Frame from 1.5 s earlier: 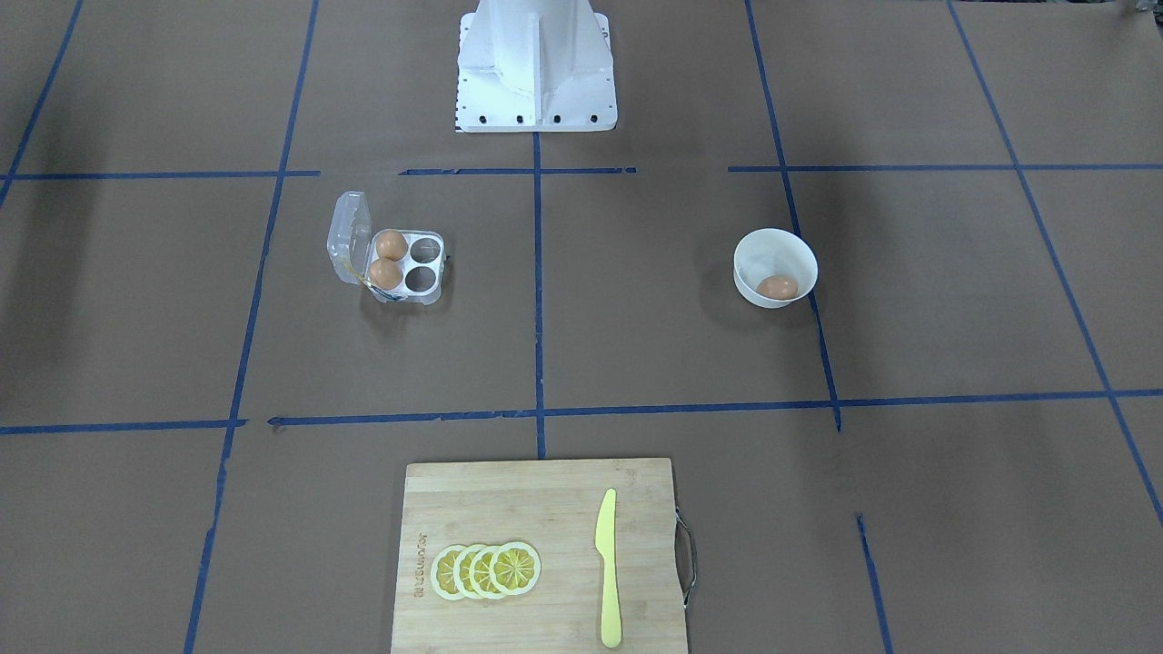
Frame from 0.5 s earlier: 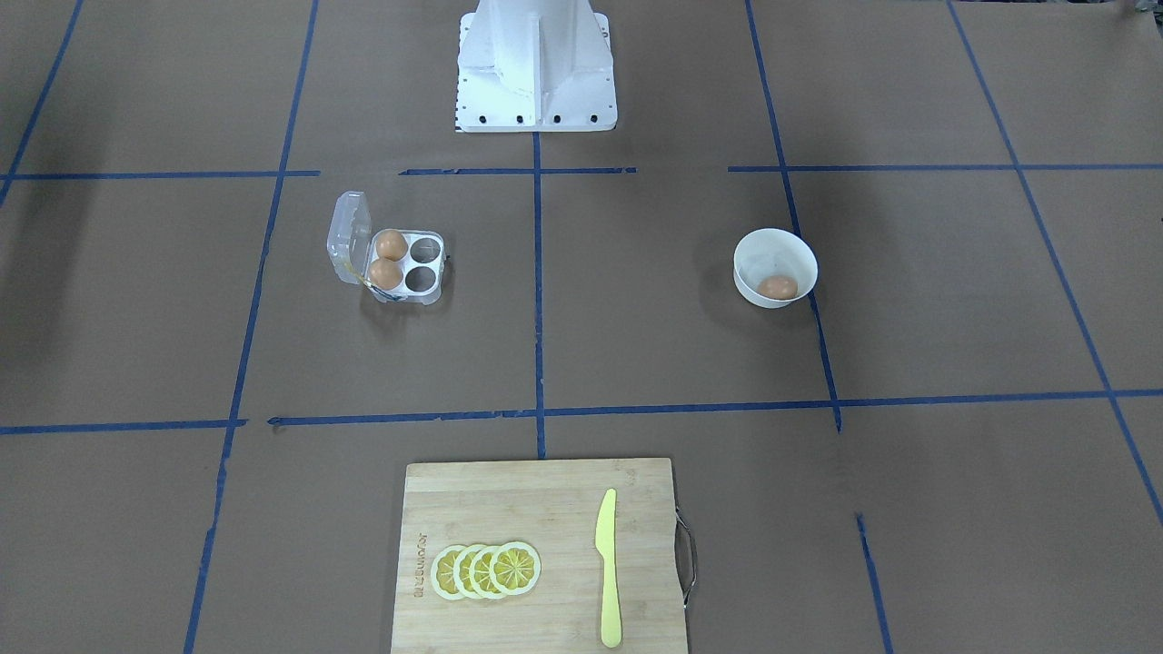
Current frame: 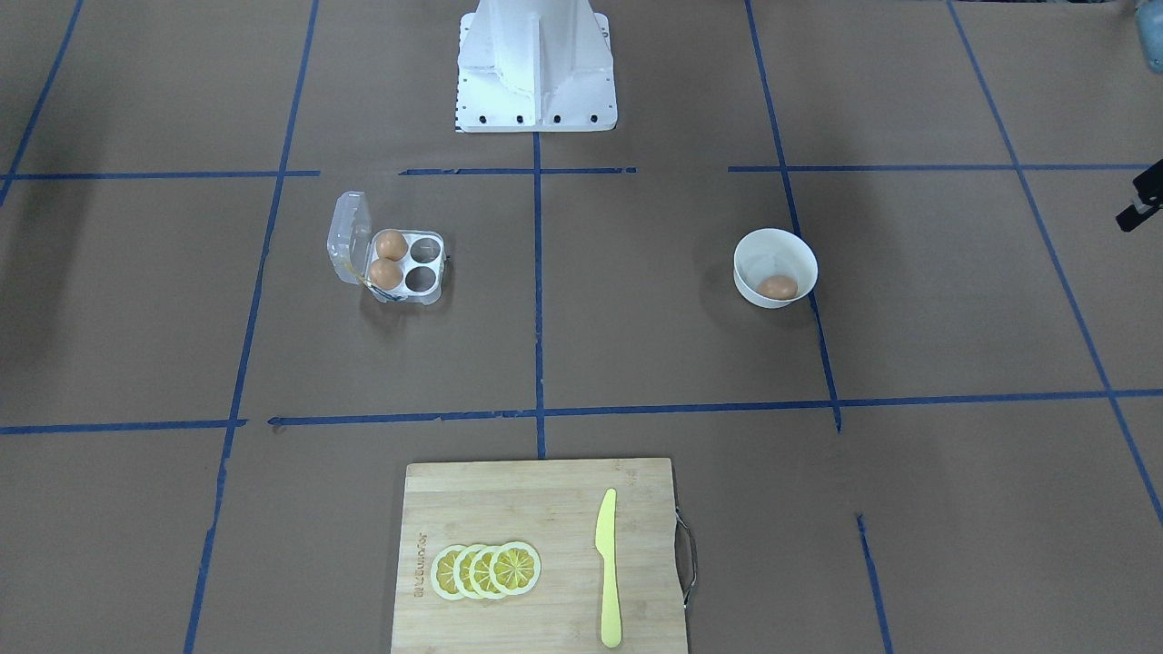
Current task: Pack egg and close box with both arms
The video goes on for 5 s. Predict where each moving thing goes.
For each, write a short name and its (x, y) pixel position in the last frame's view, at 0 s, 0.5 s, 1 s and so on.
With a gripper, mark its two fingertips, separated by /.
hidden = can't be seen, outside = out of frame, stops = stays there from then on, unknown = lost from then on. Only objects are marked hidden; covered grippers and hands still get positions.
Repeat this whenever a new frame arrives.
robot's left gripper: outside/(1123, 227) (1054, 236)/(1007, 234) (949, 228)/(928, 246) (885, 235)/(873, 265) (820, 245)/(814, 286) (795, 250)/(795, 292) (793, 260)/(794, 301) (785, 264)/(785, 303) (779, 262)/(781, 299) stops

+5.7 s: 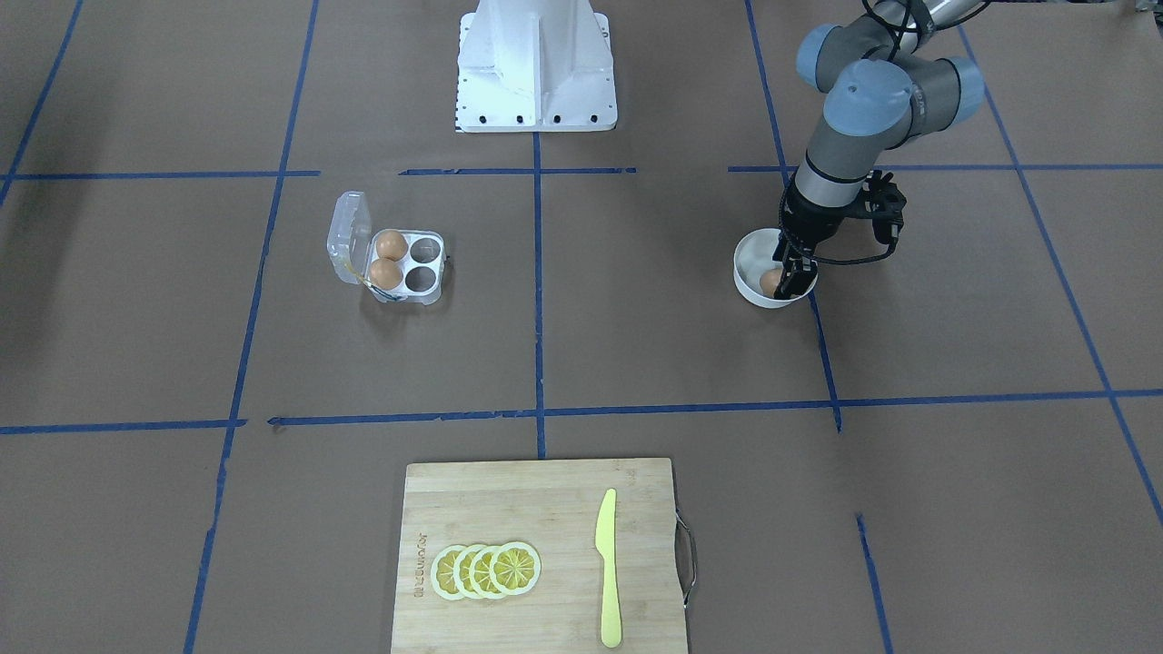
brown egg: (774, 282) (773, 276) (773, 270) (747, 263) (702, 255) (646, 249) (585, 244) (524, 238) (478, 240) (434, 242) (423, 243)
robot's left gripper: (779, 262)/(780, 297) (778, 267)/(779, 299) (775, 269)/(775, 292) (776, 252)/(774, 275) (728, 247)/(714, 264) (651, 249)/(630, 262) (616, 244)/(592, 254) (534, 242)/(503, 243) (492, 257)/(459, 250) (451, 251)/(419, 242) (437, 249)/(405, 240)

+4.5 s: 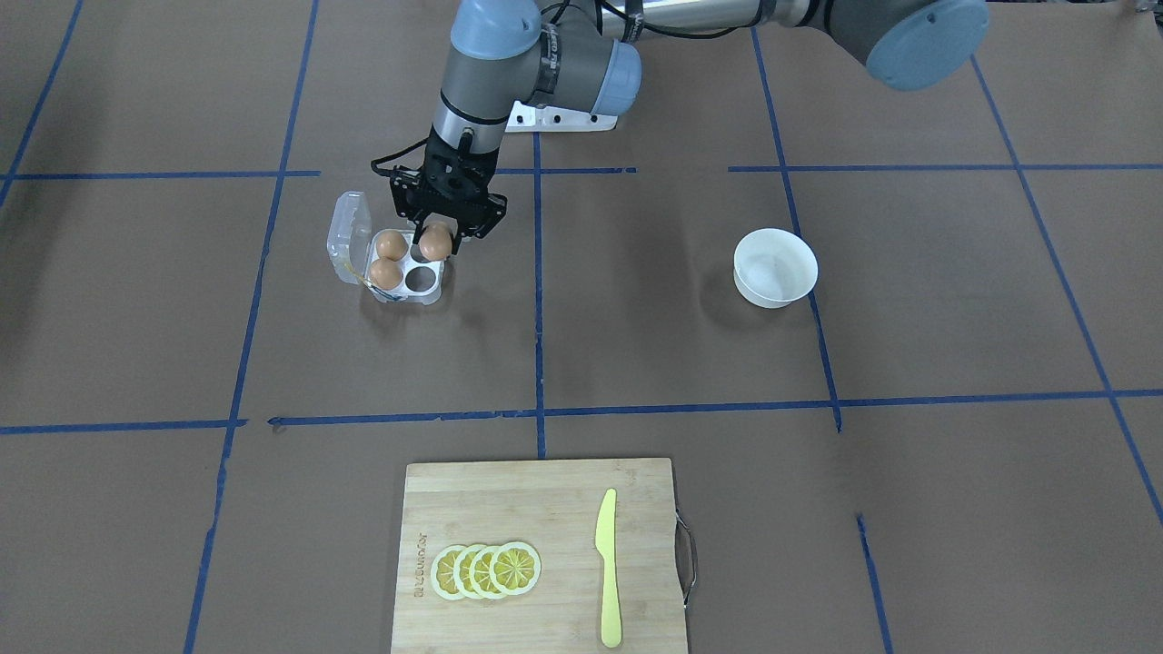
robot's left gripper: (451, 251)/(419, 242) (437, 249)/(405, 240) (434, 253)/(402, 243) (443, 252)/(394, 238) (463, 277)/(414, 264) (569, 333)/(521, 316) (688, 323)/(639, 300) (781, 324)/(730, 301) (814, 326)/(762, 304) (836, 330)/(782, 307) (985, 331)/(925, 305)
robot's right gripper: outside outside outside outside outside outside (147, 311)/(87, 320) (358, 264)/(303, 274) (430, 230)/(371, 239) (332, 255)/(266, 265) (102, 299)/(28, 315)

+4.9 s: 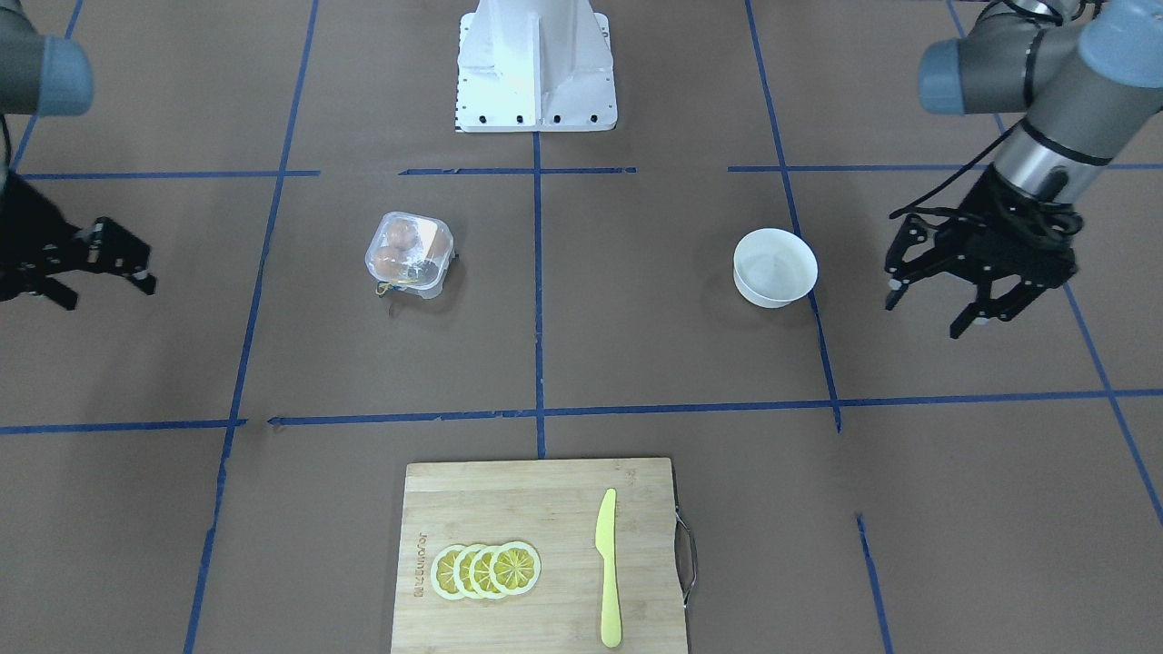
robot's left gripper: (951, 334)/(892, 308) (1120, 294)/(1046, 266) outside/(1141, 230) outside/(1157, 240) outside/(1159, 235) outside stops
robot's right gripper: (149, 290)/(76, 305) outside outside outside outside outside outside outside outside outside outside

